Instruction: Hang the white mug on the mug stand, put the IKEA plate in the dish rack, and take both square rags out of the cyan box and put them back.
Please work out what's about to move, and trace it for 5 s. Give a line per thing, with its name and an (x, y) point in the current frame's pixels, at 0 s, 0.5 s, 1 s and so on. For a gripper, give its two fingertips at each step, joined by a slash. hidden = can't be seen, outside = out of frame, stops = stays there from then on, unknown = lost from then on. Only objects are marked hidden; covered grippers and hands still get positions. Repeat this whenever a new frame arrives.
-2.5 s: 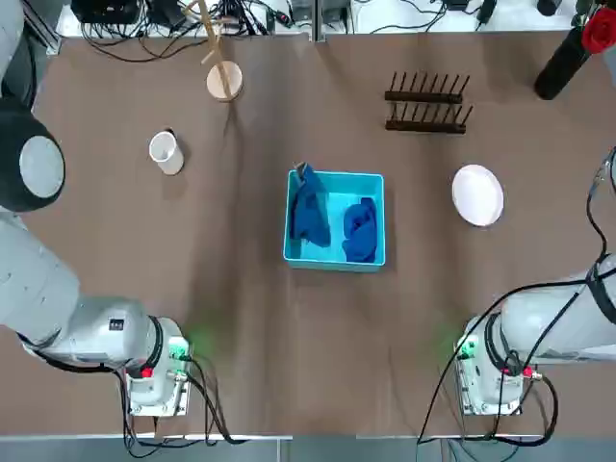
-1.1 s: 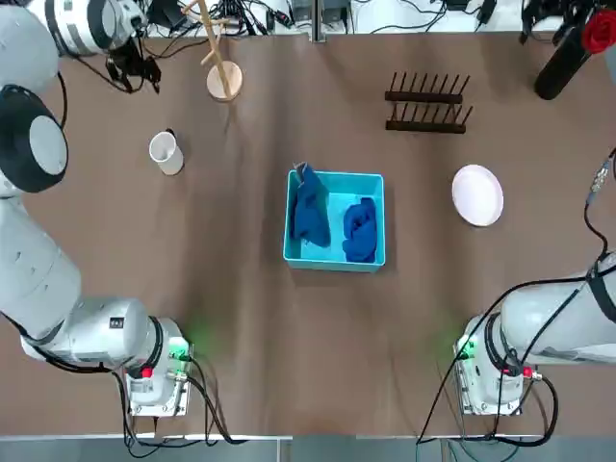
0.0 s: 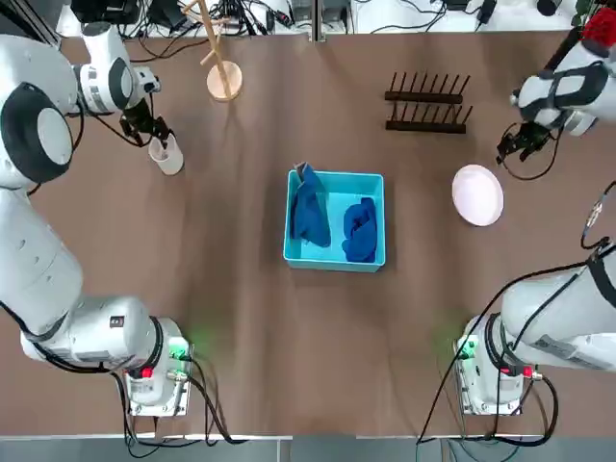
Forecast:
white mug: (167, 152) (167, 152) (167, 140) (157, 92) (155, 49) (164, 33) (173, 30) (181, 31) (190, 36) (196, 40) (196, 42)
white plate: (477, 195) (477, 195) (477, 195) (478, 193) (476, 185) (480, 169) (512, 121) (517, 83) (505, 65) (492, 59) (483, 67)
left gripper: (165, 148)/(173, 136) (161, 152)/(166, 145) (157, 140)/(161, 134) (144, 94)/(149, 87) (143, 50)/(147, 44) (154, 32)/(158, 24) (162, 28)/(167, 21) (171, 29)/(175, 22) (178, 32)/(184, 23) (181, 34)/(189, 21) (176, 39)/(191, 28)
right gripper: (499, 163)/(522, 160) (492, 170)/(514, 168) (487, 174)/(507, 172) (487, 177)/(497, 174) (489, 176)/(495, 173) (500, 162)/(504, 159) (538, 107)/(544, 104) (545, 67)/(551, 65) (524, 48)/(530, 47) (498, 41)/(504, 41) (483, 46)/(489, 46)

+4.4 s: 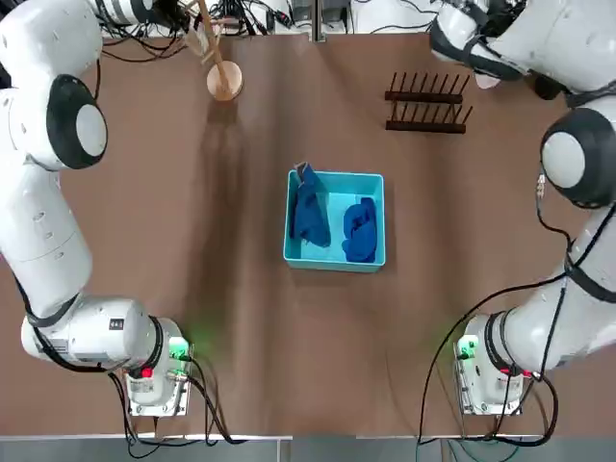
white plate: (494, 58) (484, 66) (480, 71) (476, 76) (473, 80) (470, 84) (470, 87) (470, 94) (466, 89) stops
blue rag with grey edge: (309, 209) (309, 209) (309, 209) (309, 209) (309, 209) (309, 209) (309, 209) (310, 213) (311, 212) (295, 181) (263, 148)
left gripper: (183, 35)/(191, 21) (171, 32)/(185, 19) (193, 66)/(214, 62) (215, 101)/(243, 104) (257, 135)/(288, 139) (291, 168)/(323, 170) (296, 190)/(325, 192) (303, 195)/(321, 199) (309, 194)/(315, 196) (290, 156)/(295, 157) (256, 115)/(261, 115)
right gripper: (501, 40)/(507, 40) (484, 45)/(490, 45) (479, 50)/(484, 50) (473, 54)/(479, 54) (469, 58)/(475, 58) (467, 61)/(472, 61) (466, 64)/(472, 64) (466, 70)/(472, 70) (463, 65)/(469, 65) stops

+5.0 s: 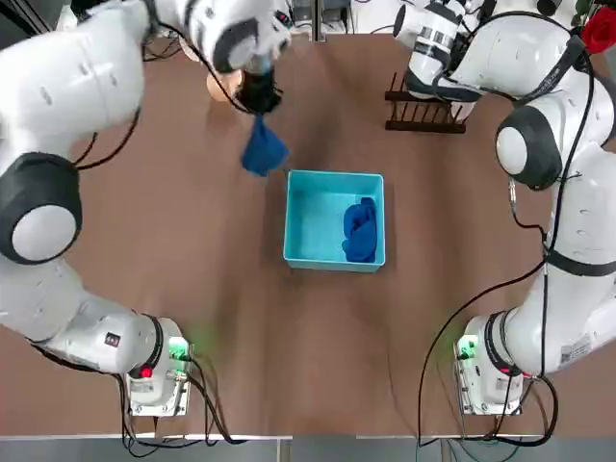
blue rag with grey edge: (263, 148) (230, 164) (211, 182) (202, 197) (169, 201) (126, 199) (142, 192) (187, 195) (196, 198) (167, 206) (136, 209)
left gripper: (256, 115)/(261, 115) (227, 131)/(231, 133) (210, 153)/(215, 155) (203, 176)/(208, 178) (169, 186)/(174, 187) (126, 184)/(131, 186) (153, 174)/(158, 176) (196, 173)/(201, 175) (202, 174)/(207, 176) (169, 179)/(174, 181) (140, 182)/(144, 184)
right gripper: (463, 65)/(469, 65) (462, 68)/(468, 68) (459, 68)/(471, 69) (453, 55)/(478, 57) (457, 32)/(491, 34) (458, 32)/(494, 37) (423, 85)/(455, 93) (378, 149)/(408, 156) (349, 193)/(377, 197) (342, 218)/(365, 221) (347, 226)/(361, 228)

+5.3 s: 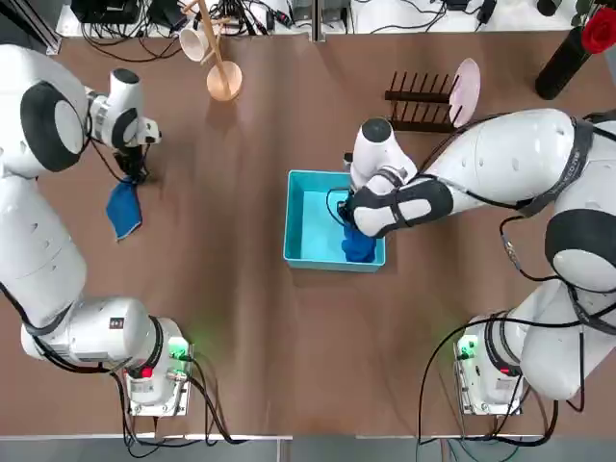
blue rag with grey edge: (124, 208) (165, 192) (195, 175) (243, 172) (276, 193) (295, 209) (300, 210) (300, 210) (300, 213) (303, 224) (305, 227)
plain blue rag: (360, 232) (376, 191) (414, 127) (425, 132) (426, 154) (437, 169) (466, 168) (485, 170) (482, 171) (463, 171) (452, 163)
left gripper: (131, 181)/(136, 183) (172, 164)/(176, 166) (192, 144)/(196, 146) (235, 137)/(240, 138) (269, 158)/(273, 159) (289, 176)/(295, 177) (291, 180)/(307, 183) (284, 166)/(309, 170) (287, 171)/(305, 175) (302, 205)/(309, 207) (309, 207)/(321, 210)
right gripper: (352, 227)/(359, 228) (376, 165)/(383, 166) (420, 96)/(425, 97) (434, 103)/(440, 104) (436, 129)/(442, 131) (449, 147)/(454, 149) (483, 146)/(488, 149) (500, 146)/(505, 149) (492, 146)/(497, 148) (467, 146)/(472, 147) (461, 136)/(465, 138)

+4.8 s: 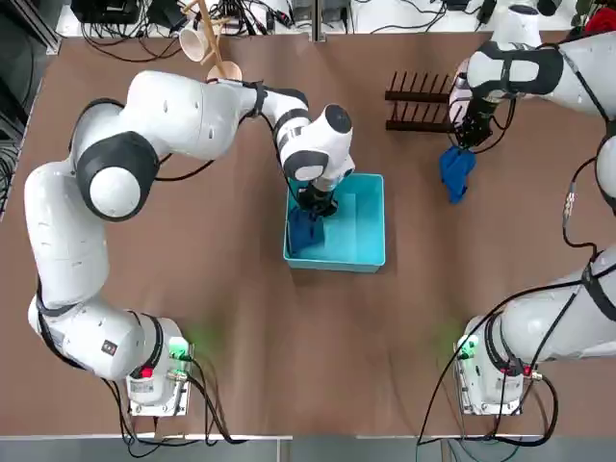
plain blue rag: (456, 172) (445, 149) (429, 135) (403, 152) (378, 178) (367, 194) (361, 212) (356, 226) stops
left gripper: (311, 216)/(318, 218) (300, 181)/(321, 185) (257, 97)/(287, 101) (197, 43)/(229, 46) outside outside outside outside outside outside outside
right gripper: (460, 147)/(465, 149) (458, 119)/(463, 121) (441, 103)/(446, 105) (410, 122)/(416, 124) (382, 150)/(388, 152) (371, 168)/(378, 169) (363, 183)/(375, 185) (358, 191)/(377, 194) (376, 153)/(408, 160) (447, 64)/(482, 71) (490, 30)/(527, 34)

